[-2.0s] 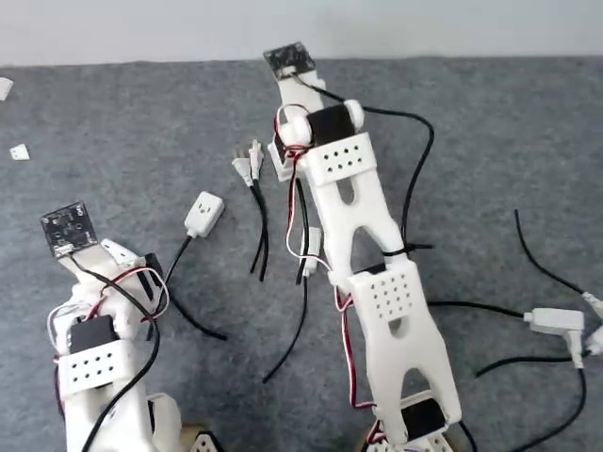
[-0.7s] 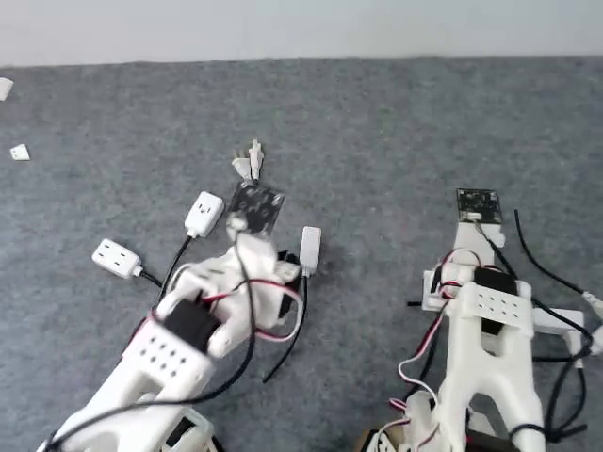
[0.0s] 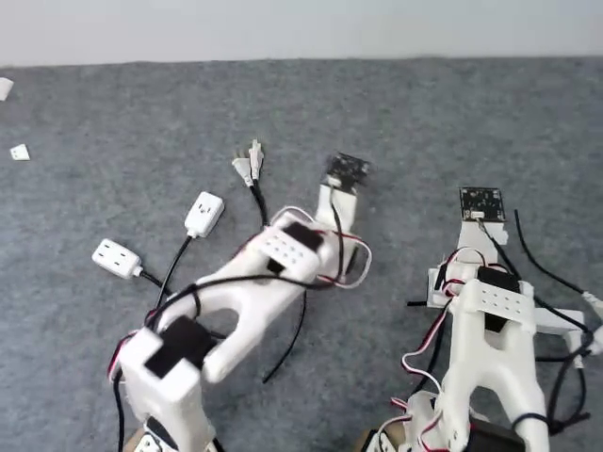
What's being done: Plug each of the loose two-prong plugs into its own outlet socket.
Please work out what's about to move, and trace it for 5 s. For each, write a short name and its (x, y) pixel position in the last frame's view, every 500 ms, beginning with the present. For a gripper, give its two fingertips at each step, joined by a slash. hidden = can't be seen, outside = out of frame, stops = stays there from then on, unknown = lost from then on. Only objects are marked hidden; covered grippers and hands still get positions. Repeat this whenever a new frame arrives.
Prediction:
white outlet socket with black cord: (301, 285) (269, 284) (267, 284) (267, 284) (267, 284) (267, 292) (268, 301) (269, 305) (272, 298) (273, 289) (272, 286)
left gripper: (301, 252)/(321, 257) (262, 243)/(281, 246) (259, 243)/(278, 247) (258, 250)/(286, 260) (257, 257)/(294, 272) (260, 260)/(294, 271) (266, 261)/(291, 266) (266, 265)/(290, 268) (266, 261)/(291, 263) (263, 260)/(321, 266) (243, 270)/(330, 274)

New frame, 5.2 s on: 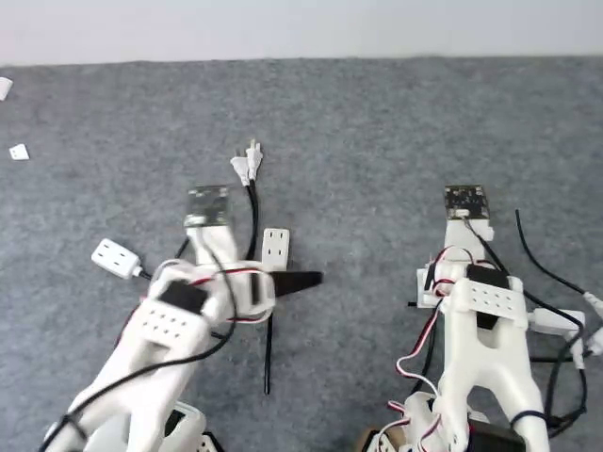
white two-prong plug with black cord: (432, 325) (423, 325) (417, 323) (416, 322) (416, 323) (417, 325) (424, 318) (430, 311) (429, 350) stops
left gripper: (231, 276)/(322, 277) (180, 279)/(266, 263) (159, 280)/(243, 257) stops
right gripper: (430, 282)/(444, 283) (420, 285)/(437, 284) (419, 301)/(442, 300) (415, 321)/(440, 318) (412, 334)/(432, 330) (415, 344)/(424, 342) (424, 328)/(434, 327) (434, 312)/(444, 311) (439, 302)/(462, 301) (430, 342)/(451, 336) (432, 368)/(451, 361)

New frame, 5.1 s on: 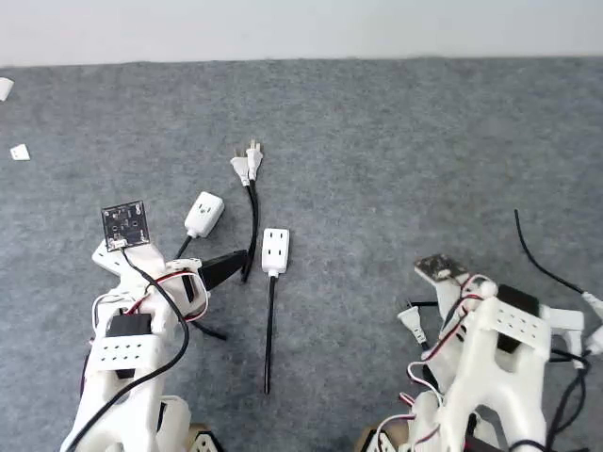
white two-prong plug with black cord: (429, 350) (429, 350) (429, 350) (429, 352) (427, 325) (424, 316) (422, 330) (420, 342) stops
right gripper: (432, 374)/(451, 366) (440, 380)/(457, 371) (437, 375)/(446, 370) (439, 376)/(448, 371) (441, 342)/(450, 338) (437, 325)/(446, 322) (428, 337)/(437, 332) (421, 347)/(431, 342) (422, 353)/(432, 348) (422, 359)/(437, 352) (442, 345)/(461, 339)

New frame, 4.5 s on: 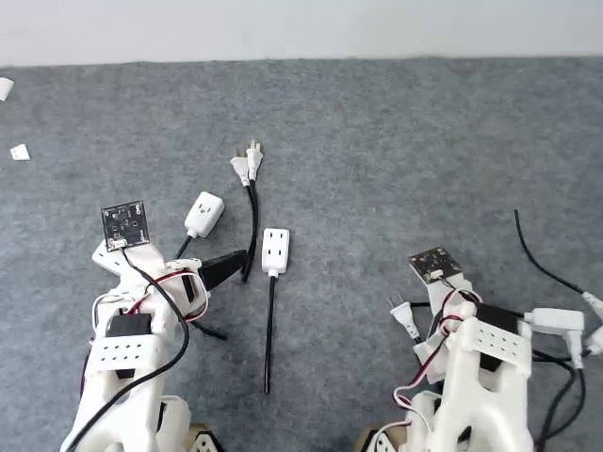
white two-prong plug with black cord: (420, 343) (420, 343) (420, 343) (420, 344) (419, 347) (439, 301) (428, 279) (421, 290) (418, 300) stops
right gripper: (422, 359)/(437, 352) (442, 345)/(461, 339) (436, 378)/(455, 368) (434, 383)/(450, 375) (436, 383)/(446, 378) (462, 317)/(471, 316) (453, 286)/(463, 286) (432, 293)/(444, 292) (422, 308)/(439, 305) (430, 325)/(451, 323) (439, 342)/(464, 340)

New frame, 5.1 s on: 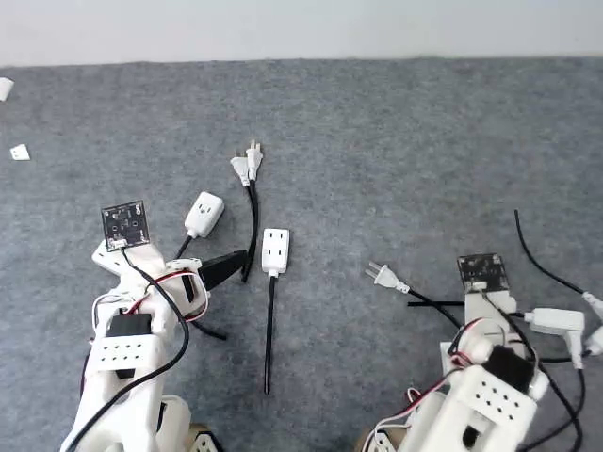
white two-prong plug with black cord: (418, 300) (418, 300) (422, 302) (440, 263) (391, 215) (369, 217) (370, 216) (363, 218) stops
right gripper: (441, 346)/(466, 344) (449, 345)/(473, 344) (467, 343)/(476, 343) (491, 287)/(500, 288) (433, 200)/(442, 198) (391, 189)/(399, 186) (385, 187)/(400, 185) (351, 233)/(372, 226) (348, 235)/(366, 229) (350, 234)/(364, 230) (354, 233)/(368, 229)

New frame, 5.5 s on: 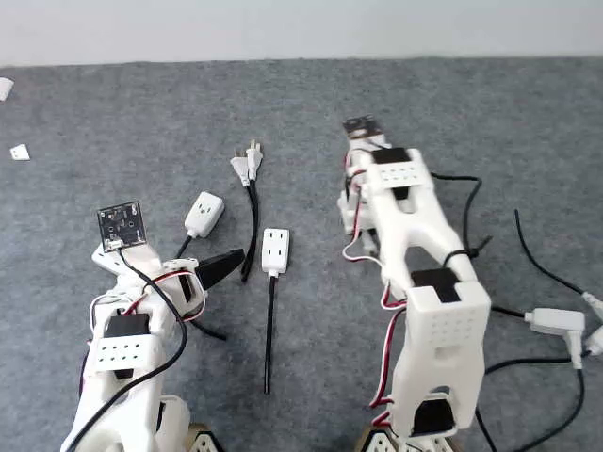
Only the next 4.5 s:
white two-prong plug with black cord: (368, 218) (375, 218) (376, 220) (372, 222) (368, 224) (371, 226) (370, 229) stops
right gripper: (359, 231)/(371, 228) (367, 229)/(381, 225) (366, 232)/(383, 227) (359, 238)/(378, 232) (353, 243)/(374, 236) (360, 241)/(379, 235) (359, 243)/(378, 237) (356, 246)/(376, 240) stops

